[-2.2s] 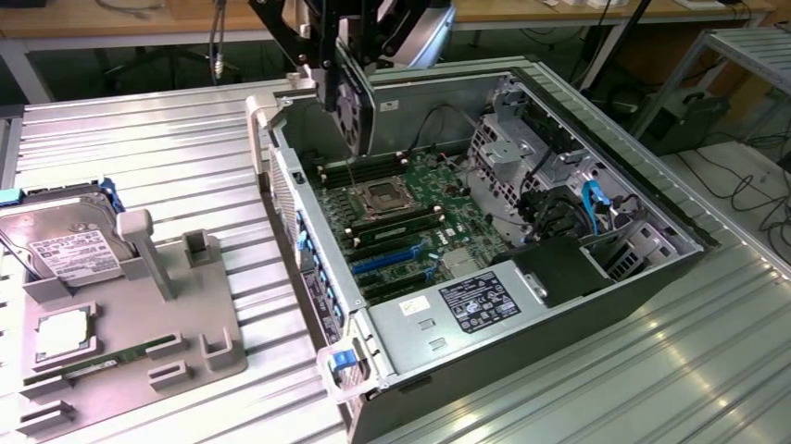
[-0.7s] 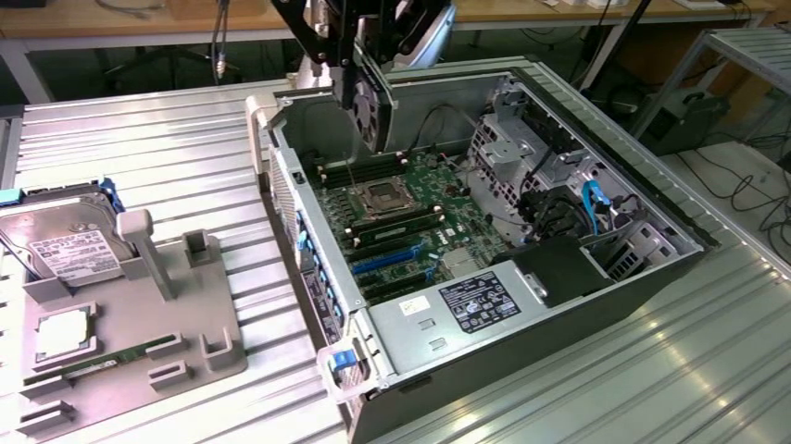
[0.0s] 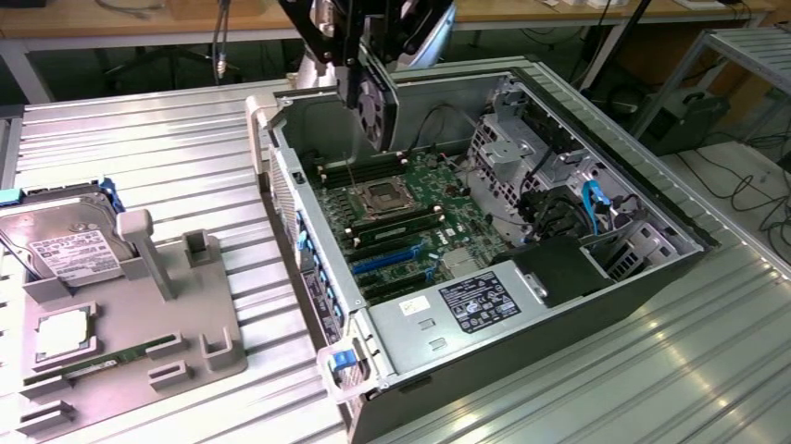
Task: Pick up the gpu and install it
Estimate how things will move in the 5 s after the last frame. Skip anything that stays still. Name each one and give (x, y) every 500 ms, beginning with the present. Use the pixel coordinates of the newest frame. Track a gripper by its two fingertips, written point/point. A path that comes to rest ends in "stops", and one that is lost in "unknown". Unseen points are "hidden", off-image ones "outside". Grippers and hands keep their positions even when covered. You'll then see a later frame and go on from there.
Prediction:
green graphics card with black fan: (372, 91) (377, 90) (382, 89) (387, 89) (393, 87) (398, 87) (403, 86) (408, 85) (412, 84) (416, 83) (420, 82)
gripper: (371, 100)/(351, 103) (376, 99)/(356, 102) (381, 99)/(362, 102) (386, 98)/(367, 101) (391, 97)/(373, 100) (397, 97)/(378, 99) (402, 96)/(384, 99) (407, 95)/(388, 98) (410, 95)/(392, 98) (414, 94)/(396, 97) (418, 94)/(400, 96)

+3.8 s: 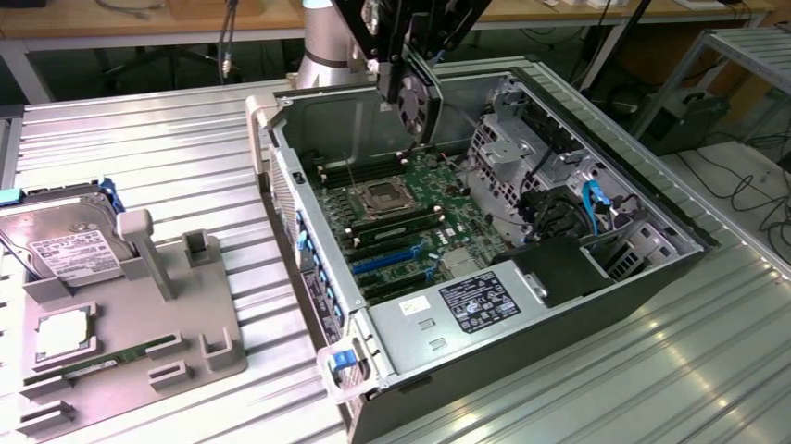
green graphics card with black fan: (410, 84) (414, 83) (418, 83) (422, 82) (426, 82) (429, 81) (433, 80) (437, 79) (441, 79) (447, 78) (454, 77)
gripper: (409, 95)/(390, 98) (412, 94)/(394, 97) (416, 94)/(398, 97) (420, 93)/(402, 96) (424, 93)/(406, 96) (427, 92)/(410, 95) (431, 92)/(414, 95) (435, 91)/(418, 94) (440, 91)/(423, 93) (447, 90)/(430, 92) (453, 89)/(436, 92)

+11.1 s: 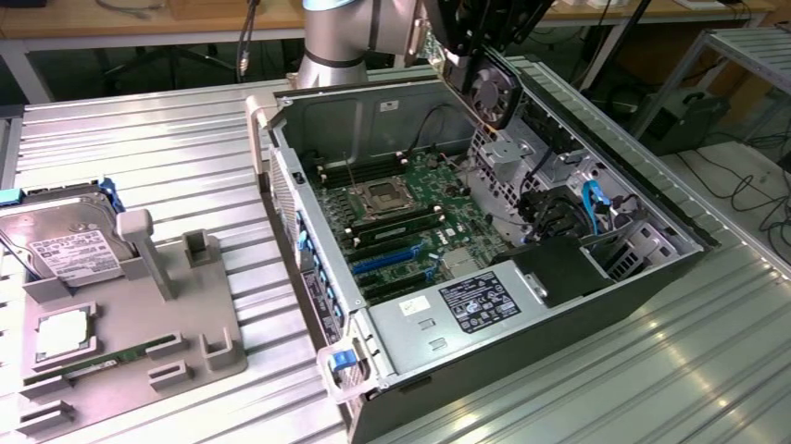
green graphics card with black fan: (471, 72) (470, 71) (469, 70) (468, 69) (468, 68) (465, 66) (461, 64) stops

